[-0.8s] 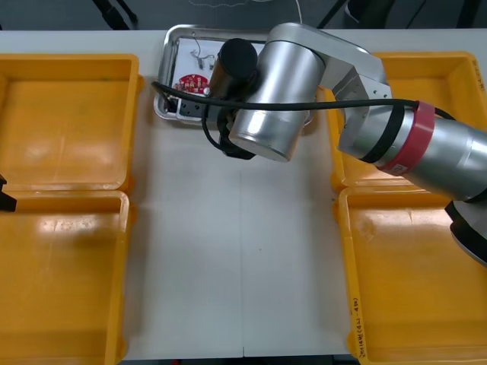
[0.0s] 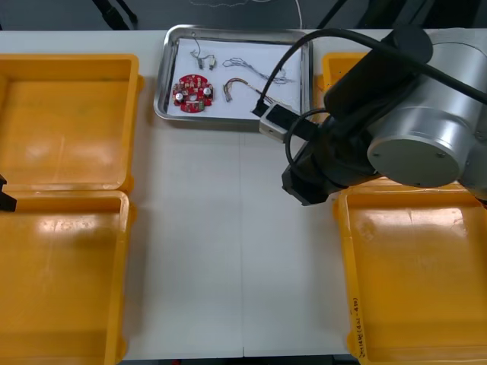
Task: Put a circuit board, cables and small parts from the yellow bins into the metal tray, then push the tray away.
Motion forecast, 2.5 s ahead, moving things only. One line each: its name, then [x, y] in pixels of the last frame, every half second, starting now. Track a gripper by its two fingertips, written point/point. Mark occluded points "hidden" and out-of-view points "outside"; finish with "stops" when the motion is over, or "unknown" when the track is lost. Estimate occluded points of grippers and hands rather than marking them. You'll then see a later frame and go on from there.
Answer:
robot's right gripper: [286, 190]/[301, 169] [346, 211]/[368, 196] [381, 225]/[408, 219] [410, 223]/[438, 222] [409, 226]/[437, 226] [407, 227]/[434, 228]

